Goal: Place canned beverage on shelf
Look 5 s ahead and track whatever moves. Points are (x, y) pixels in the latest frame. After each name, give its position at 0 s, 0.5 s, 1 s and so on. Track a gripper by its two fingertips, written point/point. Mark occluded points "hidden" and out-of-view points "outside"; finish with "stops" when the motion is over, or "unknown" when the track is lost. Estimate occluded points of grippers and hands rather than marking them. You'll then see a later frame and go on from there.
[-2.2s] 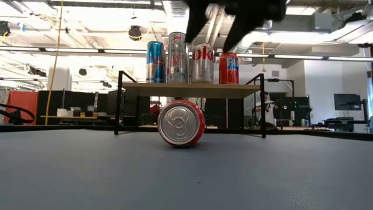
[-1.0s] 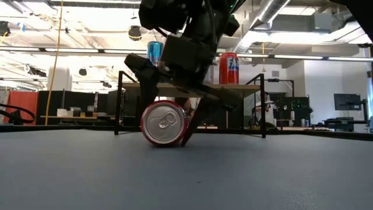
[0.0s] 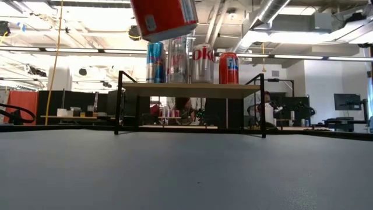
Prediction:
orange Fanta can: (161, 1) (187, 54) (199, 81) (203, 92) (206, 102) stops
robot's left gripper: outside outside outside outside outside outside (155, 28)/(148, 21) (180, 47)/(181, 44) (182, 72)/(186, 67) (190, 37)/(187, 16) (195, 25)/(184, 18)
robot's right gripper: outside outside (197, 64)/(188, 76) (193, 79)/(187, 90) (189, 71)/(181, 87) (176, 34)/(168, 60) outside/(201, 8) outside outside outside/(274, 9) (292, 28)/(272, 75)

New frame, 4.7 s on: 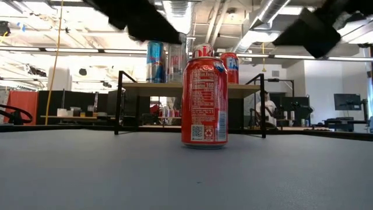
orange Fanta can: (205, 103) (205, 103) (205, 103) (199, 103) (193, 104) (185, 105) (169, 106) (143, 105) (147, 106) (149, 106) (155, 103)
robot's left gripper: (182, 44)/(181, 37) (203, 17)/(188, 11) (219, 56)/(202, 52) (216, 88)/(201, 87) (200, 89)/(212, 87) (177, 77)/(200, 72) (157, 85)/(179, 86) (136, 80)/(158, 83) (146, 84)/(166, 87) (151, 82)/(172, 84) (152, 80)/(174, 82)
robot's right gripper: outside/(273, 39) (299, 31)/(276, 80) (303, 46)/(283, 92) (313, 52)/(290, 98) (300, 59)/(290, 103) (297, 57)/(287, 101) (291, 59)/(283, 100) (290, 61)/(281, 99) (285, 62)/(277, 99) (270, 66)/(268, 100) (272, 67)/(269, 100)

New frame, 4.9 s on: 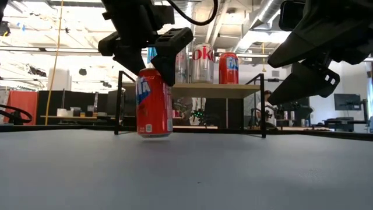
orange Fanta can: (154, 103) (155, 105) (160, 107) (160, 107) (160, 107) (163, 106) (167, 105) (205, 120) (220, 124) (228, 125) (200, 124)
robot's left gripper: (153, 77)/(175, 80) (155, 78)/(177, 81) (159, 56)/(179, 60) (154, 43)/(153, 31) (158, 65)/(155, 62) (156, 84)/(151, 74) (161, 90)/(162, 79) (170, 94)/(170, 91) (216, 64)/(204, 69) (245, 101)/(225, 108) (210, 115)/(186, 114)
robot's right gripper: (271, 67)/(269, 100) (271, 67)/(269, 100) (271, 67)/(269, 100) (271, 69)/(269, 101) (270, 67)/(268, 100) (263, 69)/(264, 101) (261, 65)/(263, 99) (260, 65)/(262, 99) (291, 59)/(282, 102) (322, 54)/(306, 101) (321, 57)/(307, 103)

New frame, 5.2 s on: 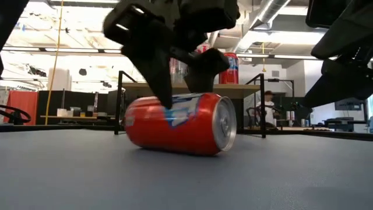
orange Fanta can: (180, 124) (160, 122) (162, 123) (180, 113) (194, 28) (184, 55) (209, 94) (210, 101) (214, 104) (227, 109) (275, 124)
robot's left gripper: (206, 108)/(176, 101) (184, 133)/(143, 117) (201, 143)/(171, 140) (219, 128)/(210, 130) (216, 31)/(226, 15) (194, 43)/(209, 30) (219, 75)/(241, 67) (219, 94)/(243, 87) (220, 98)/(244, 88) (224, 105)/(248, 94) (222, 80)/(246, 72)
robot's right gripper: (314, 60)/(303, 103) (308, 57)/(299, 100) (304, 56)/(296, 99) (305, 56)/(297, 99) (330, 37)/(312, 84) (277, 34)/(278, 70) (275, 29)/(275, 64) (276, 32)/(276, 66) (276, 32)/(276, 66) (277, 35)/(276, 68) (270, 53)/(274, 75)

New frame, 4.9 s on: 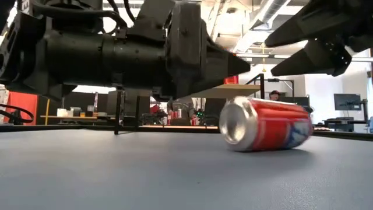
orange Fanta can: (266, 124) (308, 125) (332, 125) (332, 126) (332, 126) (321, 115) (293, 87) (265, 59) (261, 70) (262, 91) (263, 104)
robot's left gripper: (224, 74)/(248, 63) (242, 52)/(261, 29) (232, 57)/(251, 42) (229, 66)/(248, 54) (229, 64)/(248, 50) (229, 63)/(248, 48) (215, 5)/outside (171, 21)/outside (164, 31)/outside (164, 32)/outside (162, 35)/(167, 1)
robot's right gripper: (269, 45)/(273, 71) (328, 53)/(311, 79) (367, 87)/(312, 103) outside/(344, 174) outside/(316, 154) (354, 158)/(311, 153) (351, 128)/(312, 118) (285, 84)/(258, 73) (242, 86)/(219, 77) (266, 118)/(240, 115) (284, 133)/(242, 121)

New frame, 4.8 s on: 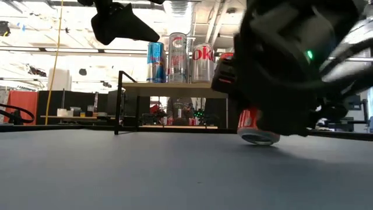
robot's left gripper: (162, 35)/(167, 1) (160, 39)/(164, 8) (159, 40)/(164, 9) (159, 41)/(163, 10) (159, 31)/outside (161, 15)/outside (157, 23)/outside (156, 24)/outside (157, 25)/outside (158, 29)/outside (158, 30)/outside
robot's right gripper: (272, 123)/(241, 114) (287, 135)/(240, 121) (277, 131)/(224, 109) (240, 97)/(208, 70) outside (246, 38)/(265, 50) (241, 72)/(263, 82) (245, 73)/(262, 83) (263, 71)/(256, 79) (280, 74)/(254, 79) (301, 82)/(266, 84)

